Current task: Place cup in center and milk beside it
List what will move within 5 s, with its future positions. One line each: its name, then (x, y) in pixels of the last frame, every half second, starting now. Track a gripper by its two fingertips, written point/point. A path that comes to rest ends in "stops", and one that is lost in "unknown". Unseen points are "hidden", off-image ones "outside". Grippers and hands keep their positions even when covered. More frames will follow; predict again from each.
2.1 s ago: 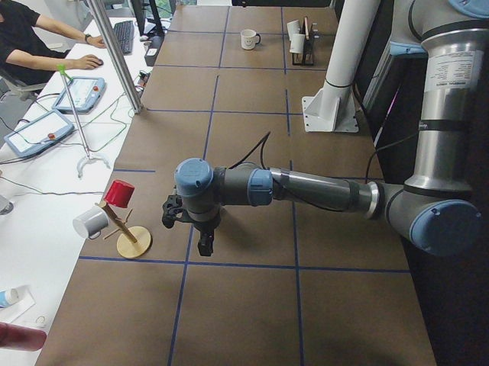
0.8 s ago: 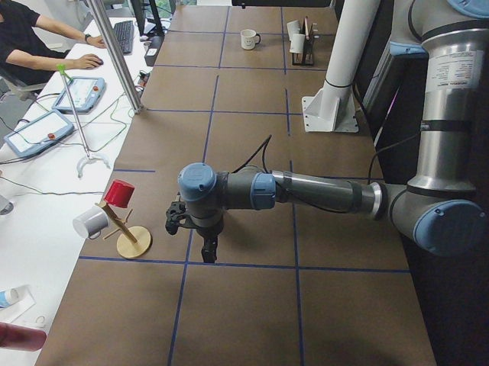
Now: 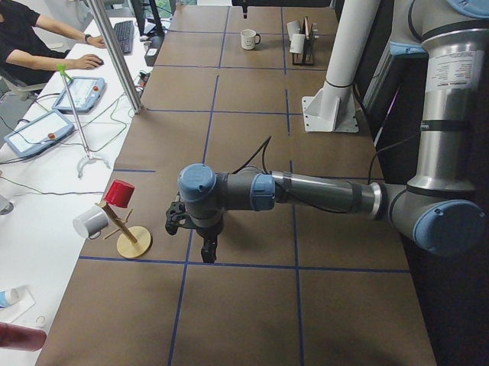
white mug with black handle: (249, 40) (249, 40) (249, 40) (249, 43) (246, 59) (242, 72) (236, 83) (231, 94) (228, 100) stops
left gripper: (208, 263)/(209, 255) (208, 262)/(209, 254) (208, 261)/(209, 253) (207, 260)/(208, 252) (206, 259)/(207, 252) (205, 258)/(207, 251) (205, 257)/(206, 249) (204, 255)/(206, 248) (203, 234)/(206, 226) (202, 191)/(206, 184) (199, 184)/(205, 176)
right gripper: (245, 19)/(245, 17) (247, 29)/(247, 27) (248, 36)/(248, 34) (247, 38)/(247, 37) (245, 53)/(245, 51) (240, 66)/(240, 63) (234, 75)/(234, 72) (227, 85)/(228, 81) (224, 79)/(226, 75) (225, 57)/(226, 54) (228, 53)/(229, 50)

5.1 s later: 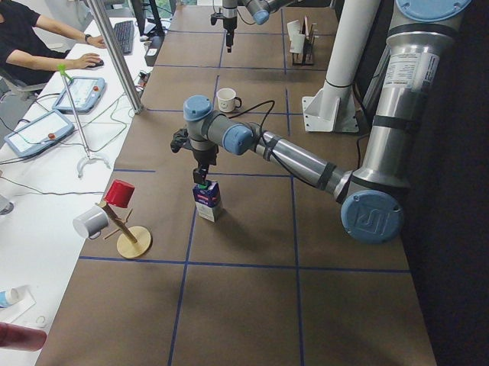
blue and white milk carton: (208, 201) (208, 201) (208, 201) (208, 199) (209, 187) (211, 175) (221, 141) (228, 112) (226, 107) stops
left gripper: (199, 184)/(205, 175) (196, 188)/(205, 180) (193, 193)/(206, 185) (192, 193)/(207, 186) (194, 180)/(208, 173) (197, 167)/(210, 161) (212, 132)/(219, 126) (221, 99)/(223, 94) (220, 95)/(221, 91) stops

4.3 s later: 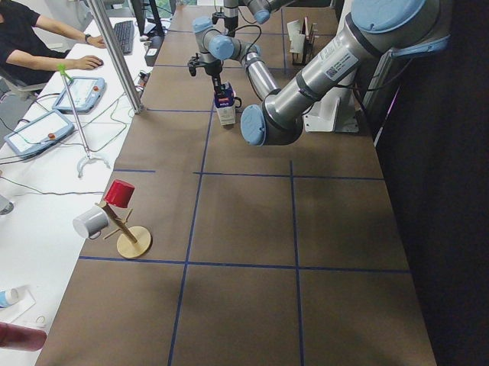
left gripper: (219, 93)/(220, 88) (219, 93)/(220, 88) (219, 93)/(221, 88) (214, 112)/(218, 104) (204, 150)/(211, 137) (193, 188)/(205, 170) (189, 218)/(202, 199) (192, 237)/(202, 224) (195, 256)/(202, 249) stops

